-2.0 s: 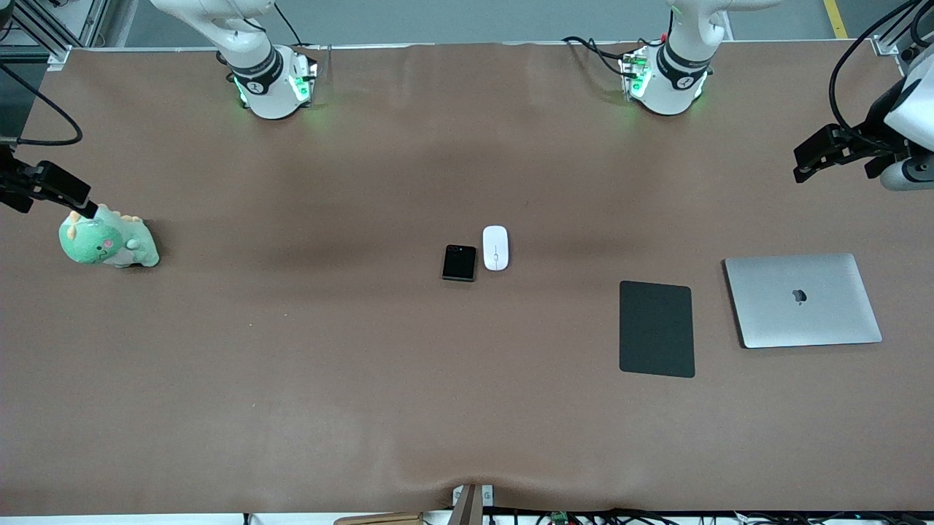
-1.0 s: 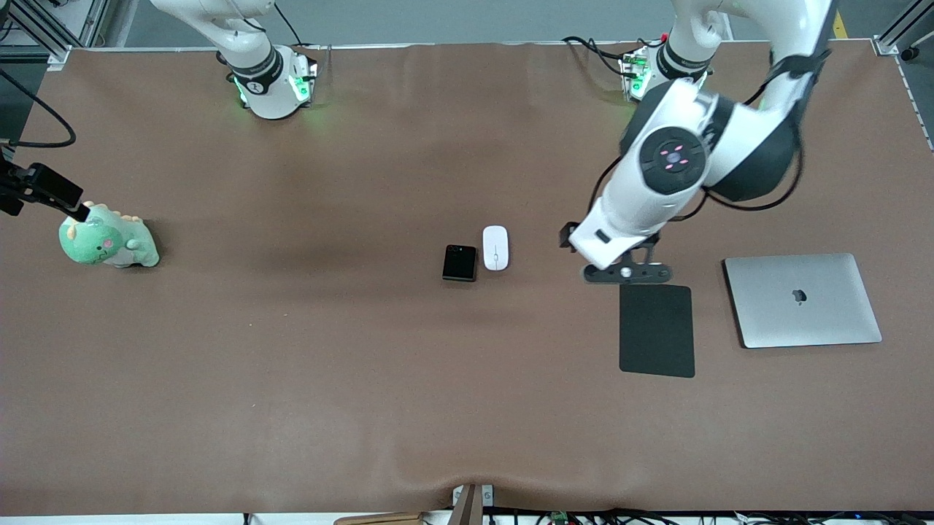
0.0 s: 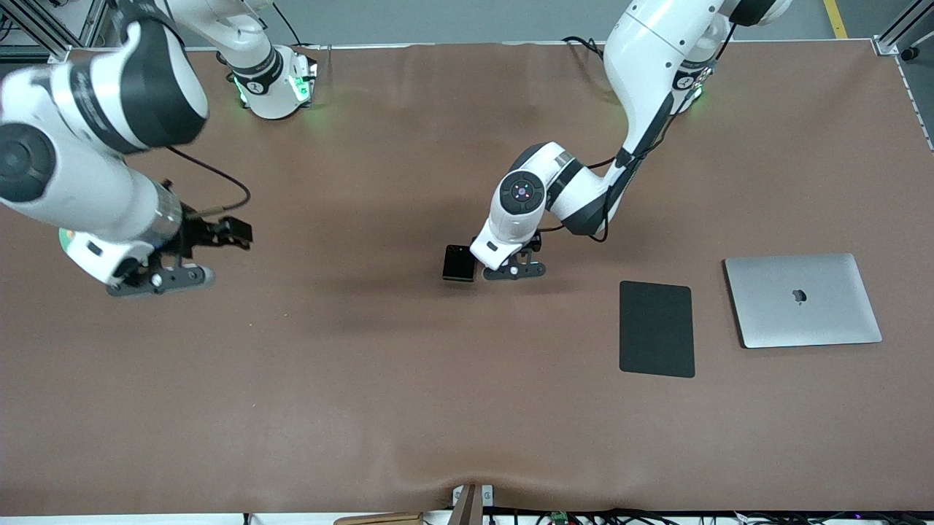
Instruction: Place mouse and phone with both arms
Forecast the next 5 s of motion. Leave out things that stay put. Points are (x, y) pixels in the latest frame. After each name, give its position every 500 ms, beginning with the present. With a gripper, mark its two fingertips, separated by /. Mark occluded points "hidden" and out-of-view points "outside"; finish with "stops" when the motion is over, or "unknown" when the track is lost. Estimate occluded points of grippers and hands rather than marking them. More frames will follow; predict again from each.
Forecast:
small black phone: (460, 262) (460, 262) (460, 262) (460, 262) (460, 262) (460, 262) (460, 262) (460, 262) (460, 262) (456, 267) (381, 280)
robot's left gripper: (484, 256)/(520, 253) (483, 254)/(516, 251) (478, 252)/(511, 248) (480, 251)/(510, 248) (482, 251)/(507, 248) (489, 257)/(513, 255) (548, 286)/(575, 285) (644, 313)/(673, 315) (661, 323)/(689, 325) (655, 332)/(685, 334) (665, 327)/(709, 331)
robot's right gripper: (194, 253)/(246, 245) (270, 285)/(316, 278) (331, 291)/(375, 292) (352, 294)/(392, 295) (371, 287)/(410, 289) (386, 284)/(424, 286) (410, 278)/(448, 280) (437, 273)/(474, 276) (437, 275)/(474, 279) (442, 276)/(472, 280) (362, 299)/(396, 306)

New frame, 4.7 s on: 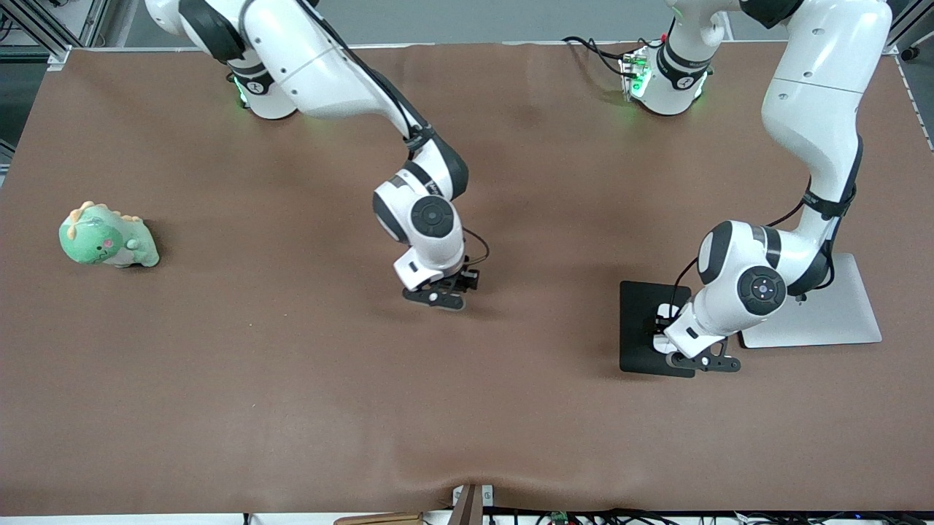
small black phone: (454, 270) (336, 287) (258, 280) (180, 273) (173, 272) (183, 276) stops
robot's left gripper: (652, 334)/(691, 337) (690, 317)/(740, 321) (769, 257)/(832, 255) (795, 201)/(864, 197) (823, 178)/(890, 173) (797, 173)/(861, 171) (785, 173)/(850, 172) (779, 176)/(842, 176) (775, 185)/(837, 185) stops
robot's right gripper: (432, 283)/(462, 289) (309, 305)/(345, 312) (198, 302)/(233, 309) (145, 284)/(177, 291) (155, 285)/(184, 290) (163, 286)/(193, 291) (142, 292)/(180, 296) (102, 272)/(148, 273) (87, 229)/(137, 232) (113, 198)/(168, 197) (76, 194)/(132, 195)

